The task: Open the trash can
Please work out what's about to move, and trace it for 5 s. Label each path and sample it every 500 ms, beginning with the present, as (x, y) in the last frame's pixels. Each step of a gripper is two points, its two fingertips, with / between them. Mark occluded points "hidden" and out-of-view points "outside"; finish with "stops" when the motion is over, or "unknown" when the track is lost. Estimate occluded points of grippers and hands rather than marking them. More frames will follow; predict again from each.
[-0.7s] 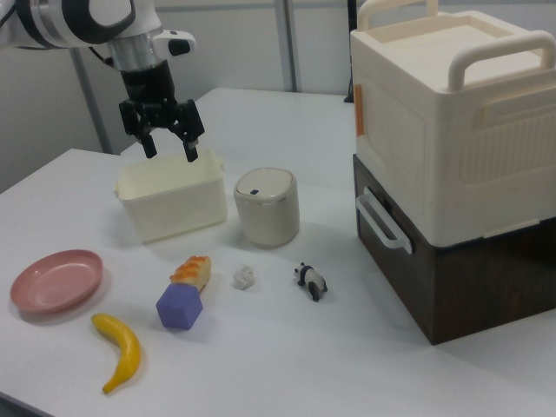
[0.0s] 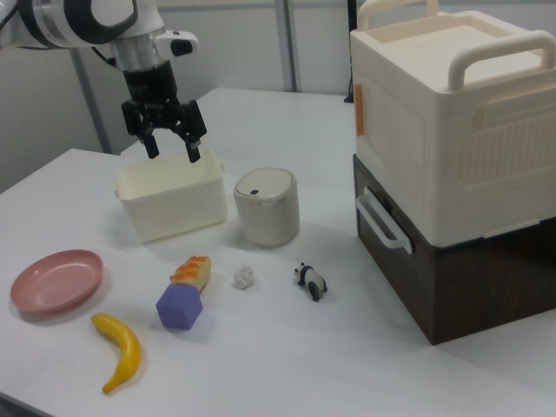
gripper: (197, 160)/(160, 157) (191, 164)/(169, 163) (180, 165)/(180, 165) (189, 162)/(188, 162) (230, 160)/(230, 160) (251, 166)/(251, 166) (256, 184)/(255, 184) (256, 189)/(256, 189) (254, 182)/(254, 182) (222, 161)/(221, 160) (190, 158)/(189, 158)

